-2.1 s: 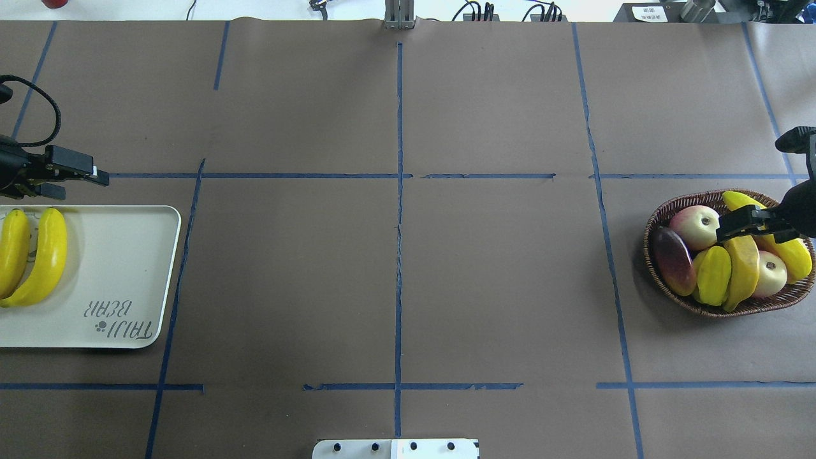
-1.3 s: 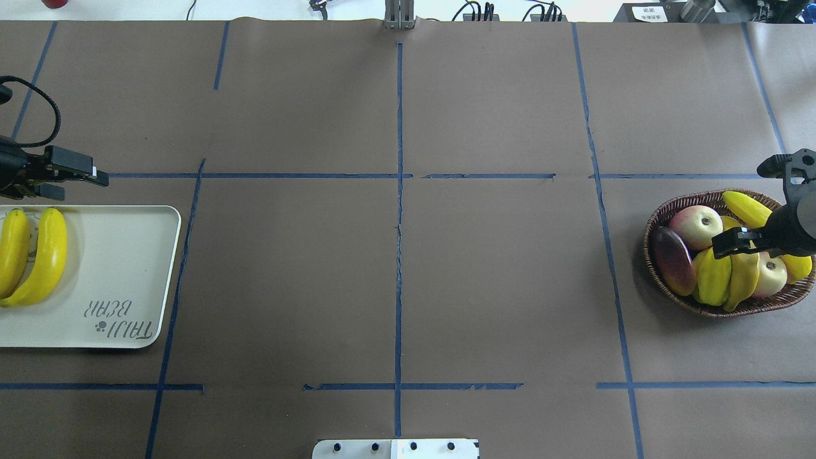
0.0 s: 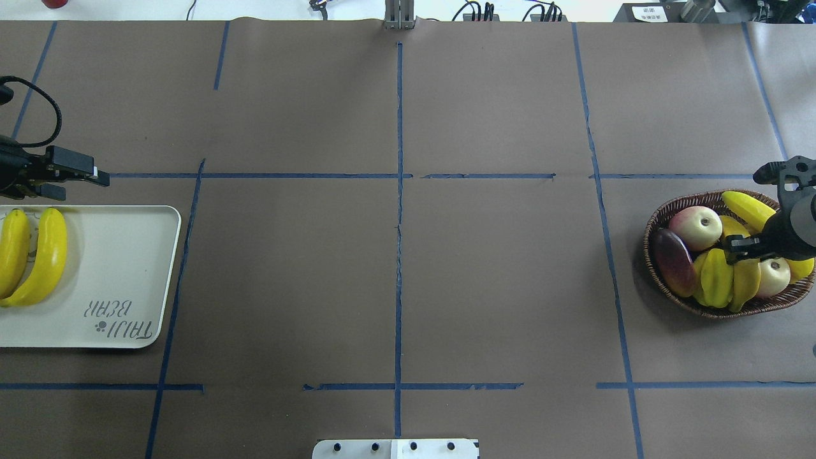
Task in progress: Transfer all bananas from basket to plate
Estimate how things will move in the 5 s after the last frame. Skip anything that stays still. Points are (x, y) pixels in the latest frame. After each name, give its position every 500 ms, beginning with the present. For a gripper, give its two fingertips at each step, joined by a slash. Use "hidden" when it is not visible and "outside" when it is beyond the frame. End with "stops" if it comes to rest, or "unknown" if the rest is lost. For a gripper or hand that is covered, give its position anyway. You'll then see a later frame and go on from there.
darker yellow banana: (743, 264) (743, 258) (744, 239) (718, 221) (641, 198) (552, 198) (463, 199) (408, 206) (376, 213) (367, 216) (361, 218)
robot's left gripper: (66, 195)/(108, 182) (66, 195)/(108, 182) (67, 195)/(108, 182) (71, 192)/(112, 180) (99, 176)/(138, 160) (136, 163)/(174, 138) (187, 163)/(224, 131) (238, 157)/(273, 117) (285, 153)/(317, 108) (324, 177)/(356, 134) (339, 201)/(373, 160)
robot's right gripper: (728, 258)/(753, 257) (729, 255)/(752, 253) (731, 238)/(755, 237) (712, 219)/(736, 218) (633, 192)/(655, 193) (520, 185)/(541, 189) (453, 189)/(472, 196) (401, 202)/(419, 209) (369, 209)/(388, 217) (356, 213)/(376, 221) (353, 213)/(372, 221)

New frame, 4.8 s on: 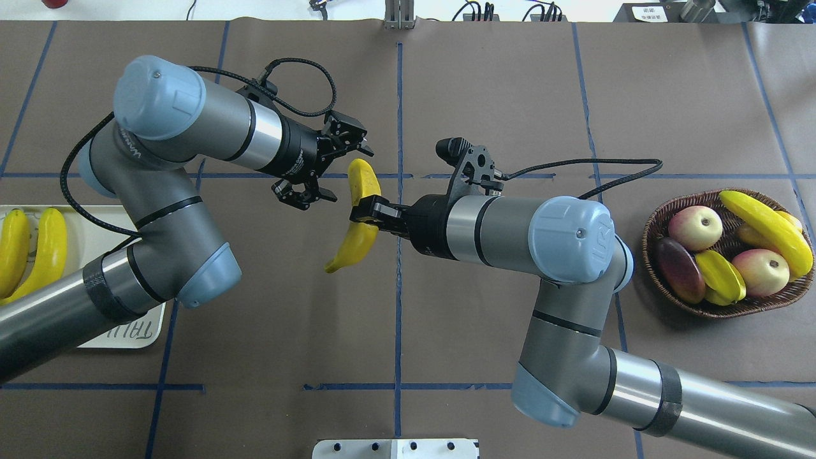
darker yellow banana: (361, 218) (361, 219) (361, 220) (359, 223) (358, 224) (358, 224) (332, 215) (294, 206) (224, 204) (132, 229) (74, 249)
robot's left gripper: (335, 194)/(369, 153) (342, 203)/(374, 164) (352, 197)/(373, 172) (354, 196)/(376, 171) (356, 196)/(375, 174) (359, 194)/(373, 178) (350, 190)/(363, 175) (280, 171)/(293, 157) (180, 181)/(193, 171) (98, 208)/(114, 199) (75, 216)/(91, 207)
robot's right gripper: (353, 213)/(373, 221) (353, 214)/(372, 222) (353, 215)/(372, 223) (351, 219)/(371, 226) (350, 219)/(370, 227) (350, 219)/(370, 227) (348, 205)/(393, 223) (398, 186)/(446, 203) (464, 180)/(516, 186) (515, 180)/(570, 176) (519, 181)/(574, 177)

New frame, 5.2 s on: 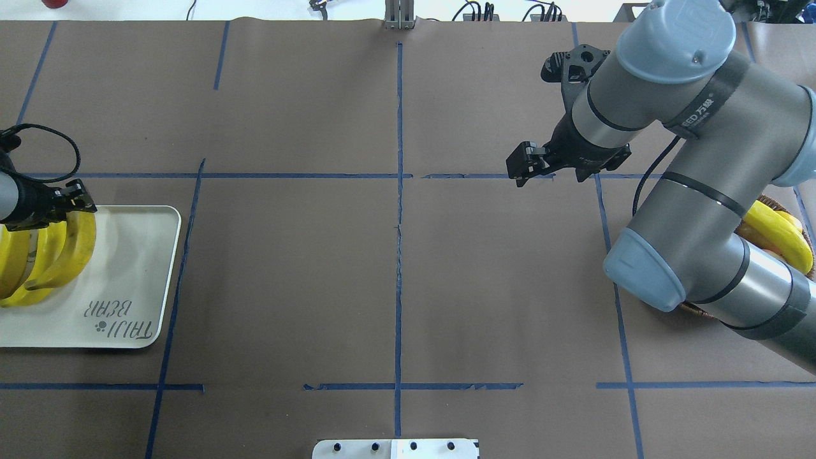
darker yellow banana: (74, 250) (83, 255) (86, 261) stops
robot's left gripper: (76, 217)/(93, 209) (86, 223)/(102, 216) (88, 230)/(105, 223) (67, 235)/(110, 222) (45, 217)/(92, 206) (61, 199)/(113, 187) (67, 197)/(119, 185) stops
robot's right gripper: (519, 182)/(574, 177) (521, 182)/(575, 177) (522, 183)/(576, 178) (532, 172)/(587, 168) (623, 163)/(676, 152) (725, 207)/(770, 185) (751, 224)/(791, 196) (756, 228)/(797, 201) (764, 232)/(805, 206) (769, 236)/(811, 210) (769, 239)/(810, 213)

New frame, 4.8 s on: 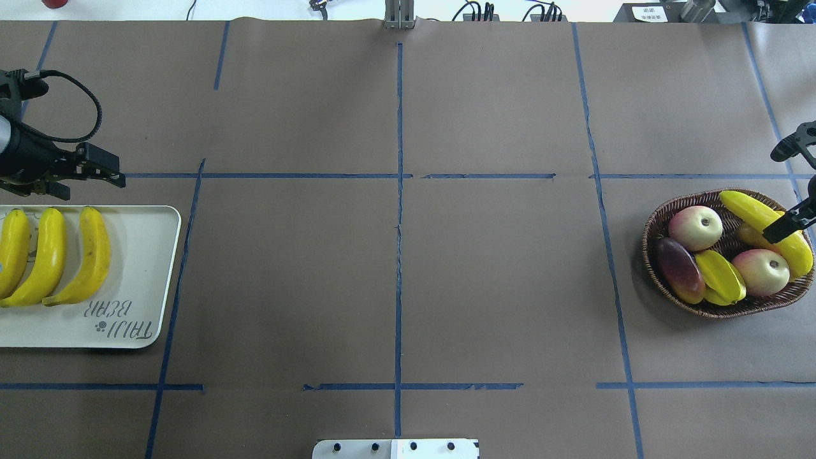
bright yellow banana: (774, 228) (774, 228) (774, 228) (774, 228) (774, 228) (774, 227) (775, 221) (792, 205) (745, 208) (635, 214) (537, 207)
robot's left gripper: (70, 195)/(122, 183) (71, 195)/(122, 184) (70, 195)/(122, 184) (73, 198)/(124, 187) (74, 199)/(126, 189) (74, 199)/(126, 189) (75, 199)/(126, 189) (75, 199)/(127, 188) (77, 198)/(128, 188) (83, 195)/(133, 184) (109, 180)/(155, 165)
robot's right gripper: (769, 238)/(811, 212) (763, 242)/(802, 217) (752, 237)/(788, 214) (749, 231)/(784, 207) (736, 221)/(768, 199) (732, 217)/(757, 200) (733, 208)/(748, 198) (753, 187)/(769, 177) (715, 176)/(733, 170) (618, 176)/(635, 176) (514, 161)/(529, 166)

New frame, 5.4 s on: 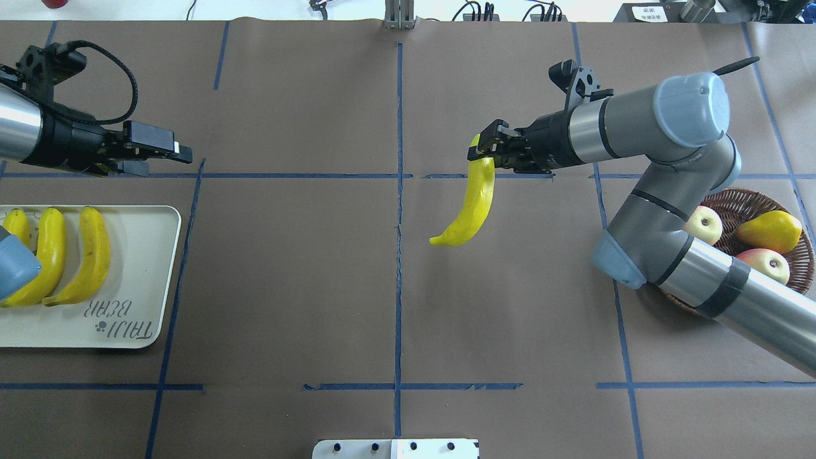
bright yellow banana: (474, 198) (410, 212) (374, 218) (362, 221) (357, 222) (356, 222) (356, 222) (354, 224) (324, 227) (253, 226) (181, 226)
robot's left gripper: (150, 171)/(190, 158) (231, 189)/(268, 184) (294, 194)/(330, 199) (303, 194)/(335, 213) (328, 228)/(359, 252) (339, 243)/(365, 263) (344, 247)/(362, 261) (348, 249)/(363, 259) (341, 250)/(355, 256) (271, 224)/(286, 224) (188, 219)/(206, 218)
robot's right gripper: (471, 155)/(484, 162) (404, 167)/(419, 176) (371, 170)/(386, 179) (359, 172)/(375, 182) (355, 173)/(370, 183) (353, 173)/(369, 183) (353, 173)/(368, 183) (352, 171)/(369, 181) (347, 157)/(386, 182) (377, 144)/(418, 170) (423, 152)/(471, 169)

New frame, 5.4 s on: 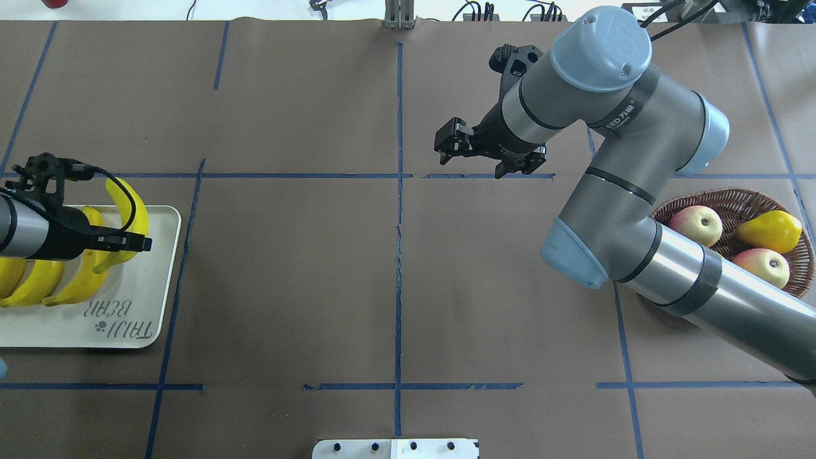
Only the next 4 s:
bright yellow banana: (129, 226) (129, 238) (130, 251) (130, 258) stops
robot's left gripper: (135, 241)/(153, 243) (108, 261)/(125, 267) (124, 279)/(140, 288) (123, 281)/(137, 291) (121, 282)/(135, 292) (94, 267)/(127, 290) (38, 239)/(78, 255) outside outside
robot's right gripper: (443, 160)/(493, 173) (447, 162)/(497, 174) (449, 162)/(499, 174) (449, 162)/(499, 174) (449, 162)/(499, 174) (447, 161)/(497, 172) (460, 153)/(510, 165) (542, 156)/(596, 155) (698, 177)/(748, 159)

